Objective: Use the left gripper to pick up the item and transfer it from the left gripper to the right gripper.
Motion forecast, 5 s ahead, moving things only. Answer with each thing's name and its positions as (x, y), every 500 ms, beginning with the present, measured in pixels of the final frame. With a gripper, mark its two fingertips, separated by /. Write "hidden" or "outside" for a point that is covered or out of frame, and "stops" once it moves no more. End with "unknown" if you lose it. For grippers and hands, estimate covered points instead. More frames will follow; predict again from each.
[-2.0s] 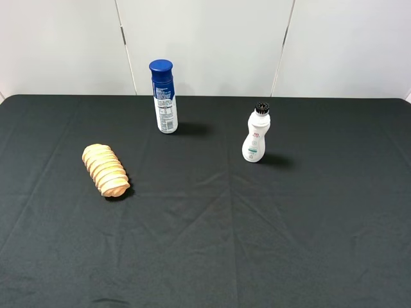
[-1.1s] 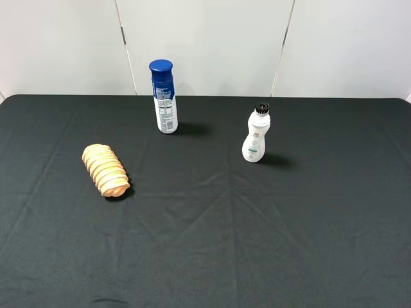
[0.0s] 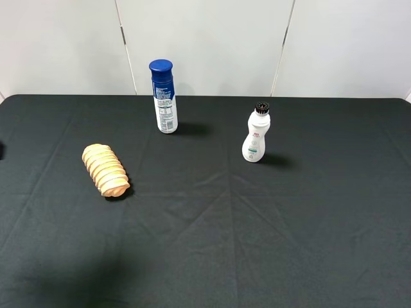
ridged bread roll: (106, 170) (106, 170) (106, 170) (106, 170) (106, 170) (106, 170) (105, 171) (103, 167) (102, 156) (100, 145) (97, 137)
left gripper: (0, 179)/(3, 158) (15, 181)/(76, 162) (66, 191)/(121, 174) (77, 192)/(130, 174) (85, 193)/(136, 173) (83, 194)/(133, 173) (88, 196)/(129, 178) (91, 190)/(121, 178) (89, 176)/(112, 169) (86, 161)/(102, 160) (81, 150)/(91, 157)

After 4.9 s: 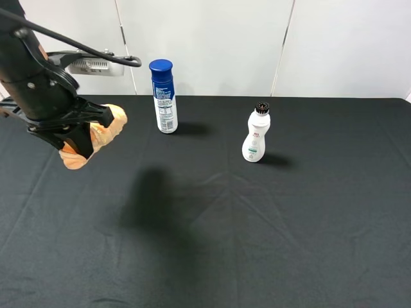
ridged bread roll: (94, 136) (115, 139) (153, 128) (194, 140) (208, 141) (213, 134) (215, 132) (216, 131) (219, 127) (225, 119) (230, 114)
left gripper: (78, 150)/(89, 156) (96, 151)/(102, 160) (126, 142)/(132, 152) (155, 151)/(159, 164) (165, 150)/(169, 165) (171, 144)/(175, 157) (173, 142)/(177, 155) (174, 141)/(178, 154) (177, 137)/(181, 151) (184, 129)/(189, 141) (189, 124)/(194, 136)
right gripper: outside outside outside outside outside outside outside (287, 114)/(317, 133) (279, 94)/(306, 118) (255, 83)/(281, 107) (237, 82)/(265, 106)

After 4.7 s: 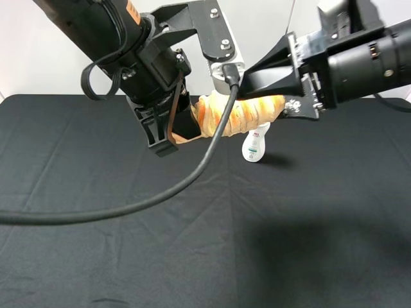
ridged bread roll: (229, 115) (230, 114) (230, 112) (230, 112) (229, 113) (228, 113) (232, 118) (235, 121) (238, 123) (245, 127) (284, 150)
left gripper: (188, 124)/(193, 136) (189, 124)/(194, 137) (188, 121)/(194, 138) (186, 103)/(197, 154) (163, 89)/(180, 152) (70, 65)/(96, 124) (0, 141)/(1, 173) outside outside outside outside
right gripper: (240, 87)/(267, 109) (235, 79)/(262, 104) (238, 89)/(251, 99) (239, 93)/(247, 97) (238, 93)/(247, 98) (238, 92)/(247, 97) (241, 98)/(250, 102) (243, 100)/(253, 105) (246, 103)/(256, 108) (253, 108)/(263, 113) (290, 131)/(299, 136)

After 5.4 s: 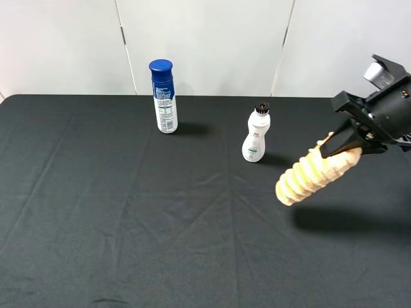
ridged bread roll: (318, 170) (316, 172) (317, 177) (323, 181) (325, 186) stops
right gripper: (322, 152)/(331, 157) (319, 153)/(330, 158) (313, 154)/(336, 163) (312, 140)/(357, 160) (333, 112)/(377, 130) (368, 64)/(407, 89) outside outside outside outside outside

